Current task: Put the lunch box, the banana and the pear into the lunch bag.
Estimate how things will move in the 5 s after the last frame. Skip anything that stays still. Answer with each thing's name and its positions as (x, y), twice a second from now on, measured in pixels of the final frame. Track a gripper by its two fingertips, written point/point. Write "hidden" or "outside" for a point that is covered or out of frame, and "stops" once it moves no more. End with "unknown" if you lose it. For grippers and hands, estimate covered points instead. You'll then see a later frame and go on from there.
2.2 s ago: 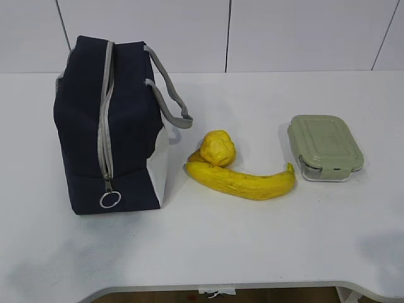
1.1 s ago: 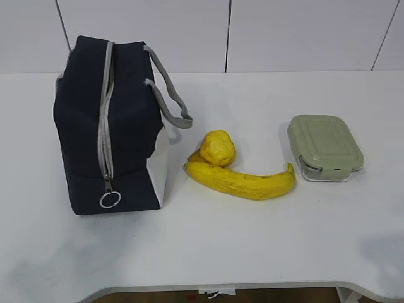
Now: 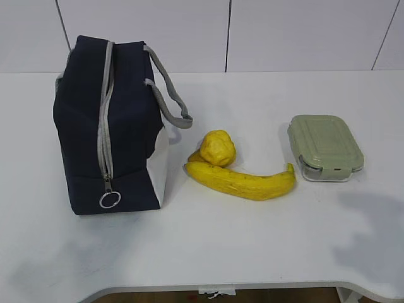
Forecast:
robot's right gripper: outside outside (393, 166)/outside (359, 129)/(387, 129) (360, 114)/(379, 123) (371, 129)/(384, 141) (385, 128)/(396, 141) (385, 125)/(397, 139) (377, 118)/(395, 138) (368, 131)/(383, 150) (351, 133)/(365, 150)

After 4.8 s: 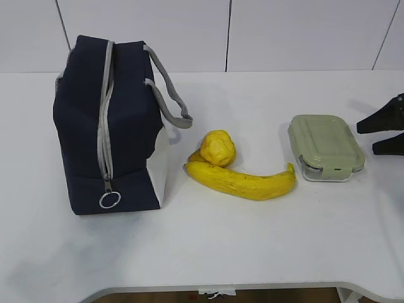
green-lidded lunch box: (326, 148) (326, 148) (326, 148) (326, 148) (324, 147) (323, 147) (321, 147) (317, 127) (313, 101) (309, 75) (272, 55)
robot's right gripper: (363, 132)/(377, 150) (338, 139)/(352, 155) (333, 134)/(347, 150) (336, 142)/(350, 156) (336, 141)/(348, 154) (336, 139)/(346, 151) (336, 138)/(345, 150) (337, 136)/(345, 149) (349, 109)/(359, 122) (341, 68)/(350, 84) (283, 37)/(289, 57)

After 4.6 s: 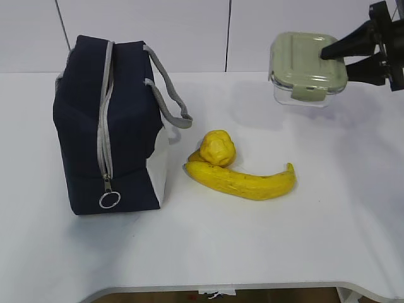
navy lunch bag: (111, 126) (111, 126) (111, 126) (113, 125) (117, 123) (122, 121) (122, 120) (117, 119) (114, 123) (112, 128) (113, 132)
green-lidded lunch box: (307, 68) (258, 50) (209, 33) (176, 32) (160, 39) (145, 45) (149, 68) (138, 83) (133, 95) (129, 105) (124, 120)
robot's left gripper: outside outside (1, 87)/(25, 77) (65, 96)/(86, 88) (84, 93)/(85, 93) (93, 83)/(94, 83) (103, 70)/(104, 69) (111, 67)/(112, 66) (96, 100)/(97, 100) (101, 100)/(101, 100) (95, 107)/(96, 107)
robot's right gripper: (326, 59)/(334, 76) (269, 31)/(274, 52) (232, 17)/(237, 41) outside/(196, 27) (167, 5)/(174, 32) (162, 27)/(171, 50) (185, 64)/(199, 77) (146, 71)/(162, 82) (134, 90)/(150, 100) (136, 98)/(152, 108) (129, 112)/(144, 122)

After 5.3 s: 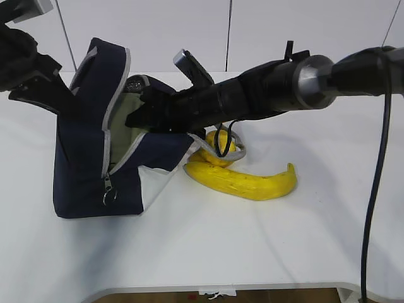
navy lunch bag: (115, 134) (115, 135) (114, 134) (112, 133) (111, 131) (110, 131) stops
green-lidded lunch box: (121, 130) (121, 133) (117, 136) (114, 141) (112, 143) (111, 143) stops
robot's left gripper: (88, 115)/(89, 115) (87, 116)/(88, 116) (85, 117)/(86, 117) (85, 118)/(85, 118) (85, 118)/(85, 118) (84, 118)/(85, 118) (84, 118)/(85, 118) (82, 118)/(83, 118) stops
robot's right gripper: (131, 124)/(145, 133) (131, 127)/(147, 136) (118, 123)/(141, 134) (131, 105)/(156, 108) (149, 90)/(175, 88) (183, 70)/(210, 65) (227, 122)/(250, 107) (234, 138)/(248, 118) (246, 152)/(253, 129) (256, 177)/(258, 153) (251, 188)/(253, 164)

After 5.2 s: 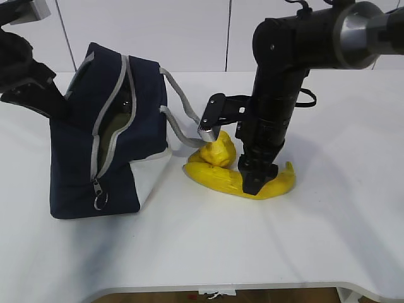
yellow banana: (241, 182) (241, 182) (241, 182) (241, 182) (238, 182) (235, 181) (232, 169) (248, 146) (275, 119) (246, 101) (216, 83)
yellow pear: (215, 150) (215, 150) (215, 150) (215, 150) (216, 150) (216, 151) (217, 150) (215, 156) (213, 161) stops
robot's right gripper: (250, 192)/(253, 168) (247, 196)/(250, 173) (243, 199)/(247, 176) (243, 204)/(248, 181) (244, 199)/(247, 184) (237, 193)/(241, 182) (229, 180)/(235, 170) (228, 154)/(238, 146) (258, 127)/(270, 118) (287, 94)/(301, 84) (201, 80)/(218, 80)

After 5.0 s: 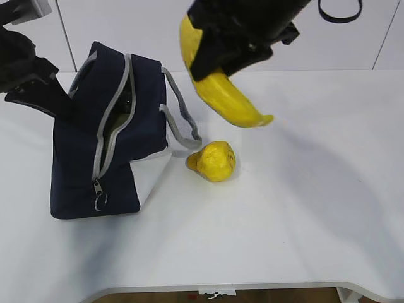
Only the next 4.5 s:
navy lunch bag: (109, 131) (109, 131) (109, 131) (111, 129) (114, 125) (116, 123) (119, 122) (119, 122) (117, 122) (113, 123)
green-lidded lunch box: (107, 143) (107, 143) (107, 143) (110, 142) (113, 141) (116, 140) (119, 139) (119, 139) (117, 140) (114, 140)
yellow banana: (216, 83) (145, 60) (110, 58) (111, 69) (119, 83) (127, 93) (132, 97) (132, 108) (123, 129) (116, 125)
robot's left gripper: (85, 118)/(86, 118) (87, 121)/(88, 120) (92, 116)/(92, 116) (92, 114)/(93, 114) (88, 97)/(89, 96) (90, 86)/(91, 86) (90, 85)/(91, 85) (91, 84)/(91, 84) (87, 87)/(87, 87) (82, 91)/(83, 91)
robot's right gripper: (201, 80)/(218, 80) (128, 28)/(144, 42) (97, 23)/(110, 40) (96, 54)/(109, 67) (108, 79)/(122, 87) (118, 95)/(132, 100) (125, 99)/(139, 103) (121, 98)/(143, 105) (117, 88)/(144, 94) (159, 76)/(186, 74)

